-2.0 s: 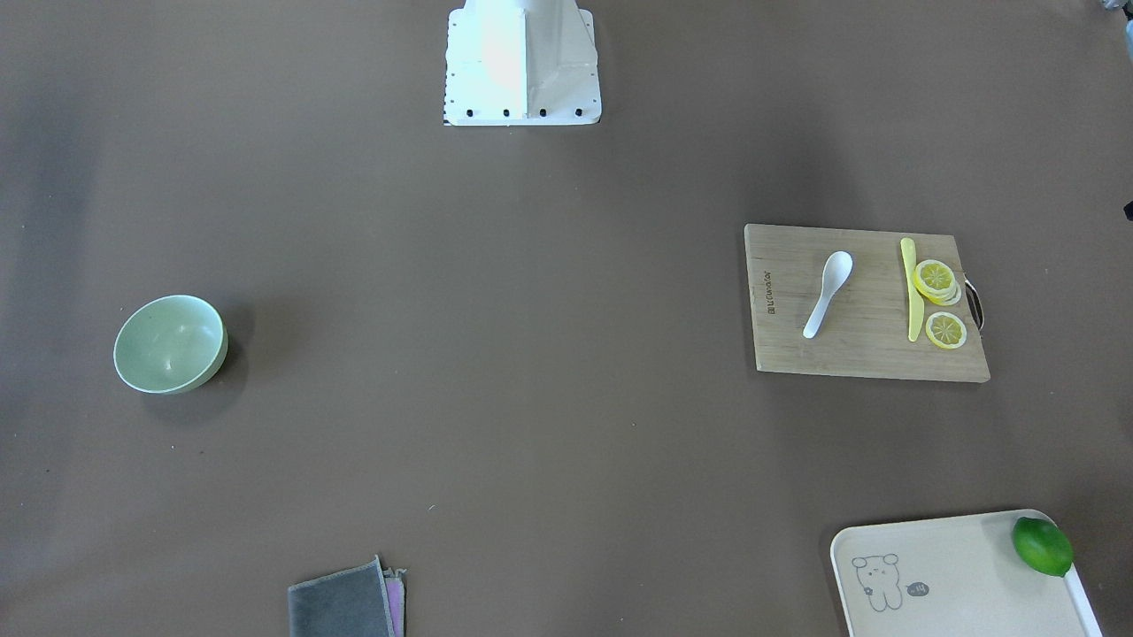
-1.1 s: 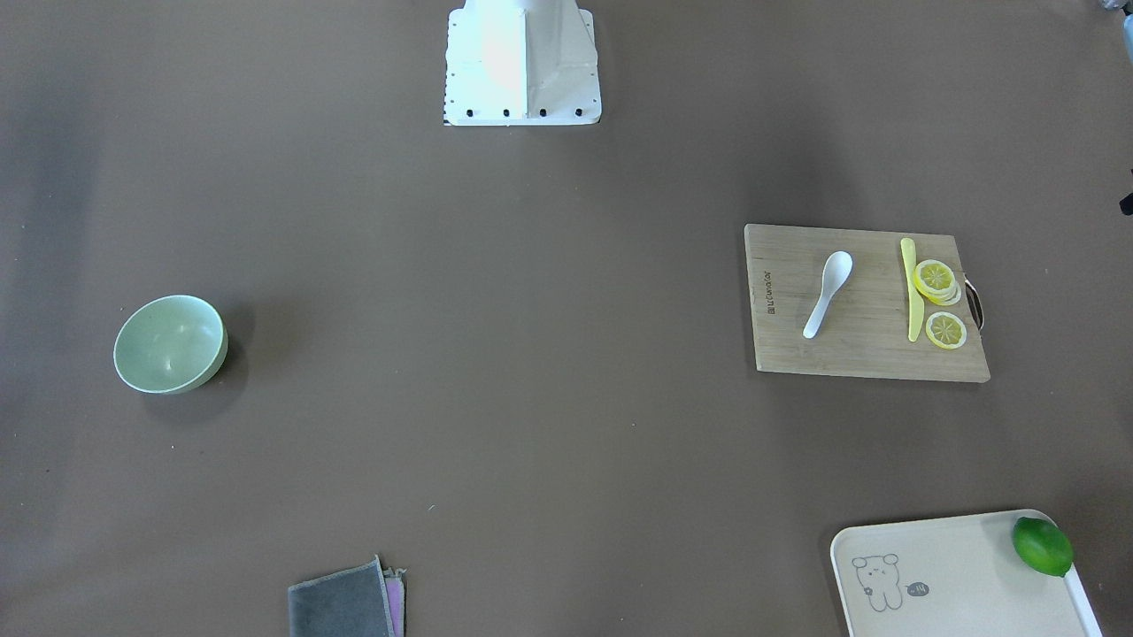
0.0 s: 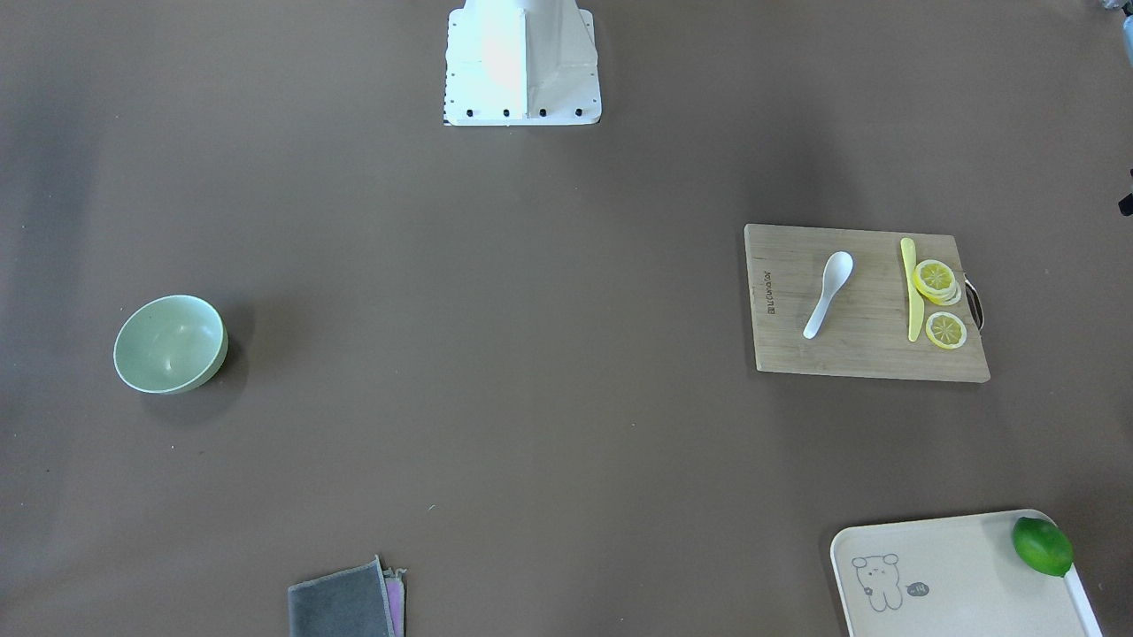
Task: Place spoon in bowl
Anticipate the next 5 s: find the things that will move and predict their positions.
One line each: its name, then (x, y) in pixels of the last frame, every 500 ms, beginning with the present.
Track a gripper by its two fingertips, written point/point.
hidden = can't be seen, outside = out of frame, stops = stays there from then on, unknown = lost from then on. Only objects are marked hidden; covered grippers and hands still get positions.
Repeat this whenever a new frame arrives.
light green bowl: (172, 345) (172, 345) (172, 345) (172, 345) (174, 345) (175, 345) (280, 314) (385, 281) (465, 251) (545, 222) (566, 229)
white spoon: (828, 292) (828, 292) (828, 292) (828, 292) (828, 292) (828, 292) (828, 292) (819, 293) (796, 295) (773, 298) (708, 290)
robot's left gripper: outside/(1127, 211) outside/(1117, 215) (1084, 262)/(1018, 240) (976, 272)/(911, 248) (920, 278)/(857, 255) (897, 278)/(836, 255) (851, 289)/(800, 266) (840, 307)/(801, 284) (847, 316)/(814, 296) (805, 302)/(801, 300) (706, 295)/(702, 293)
robot's right gripper: outside outside outside (95, 266)/(28, 288) (140, 327)/(76, 343) (163, 339)/(116, 351) (222, 328)/(219, 329) (366, 287)/(364, 288) (477, 242)/(475, 242) (528, 217)/(525, 218) (532, 232)/(529, 232)

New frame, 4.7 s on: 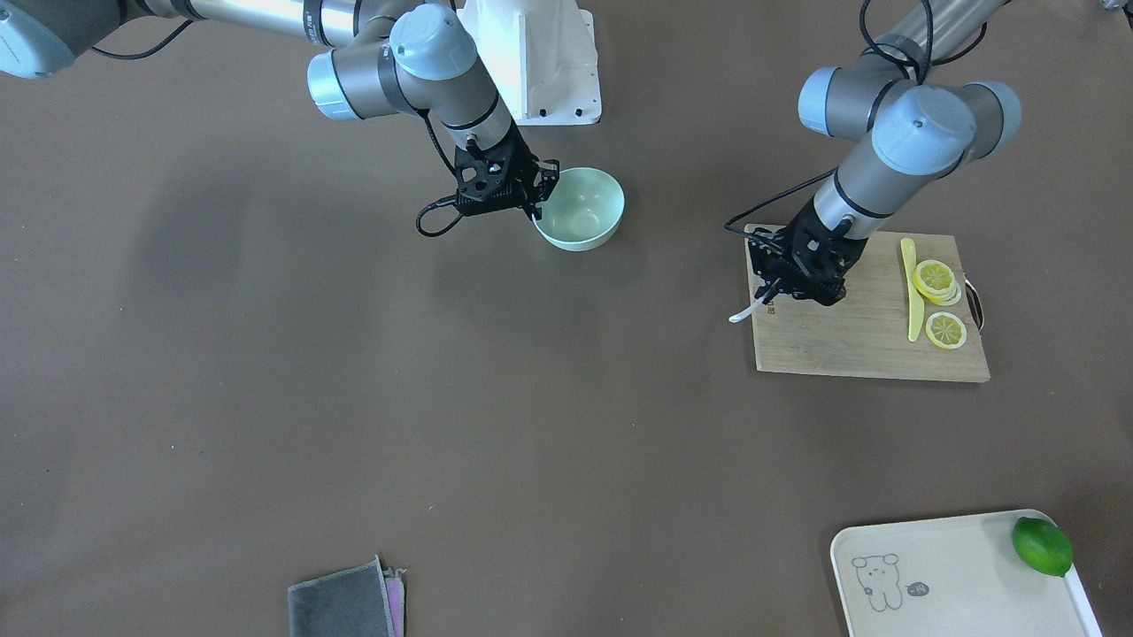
light green bowl: (579, 209) (557, 244) (552, 258) stops
white spoon: (763, 299) (667, 284) (585, 275) (537, 283) stops
robot's left gripper: (766, 301)/(763, 299) (669, 287)/(665, 285) (572, 262)/(568, 260) (540, 278)/(534, 276) (615, 309)/(556, 289) (899, 375)/(829, 347) outside/(1084, 318) outside outside outside outside
robot's right gripper: (538, 217)/(535, 218) (517, 249)/(515, 249) (496, 261)/(463, 263) (384, 257)/(322, 264) (337, 268)/(274, 274) (200, 297)/(130, 307) (31, 299)/outside outside outside stops

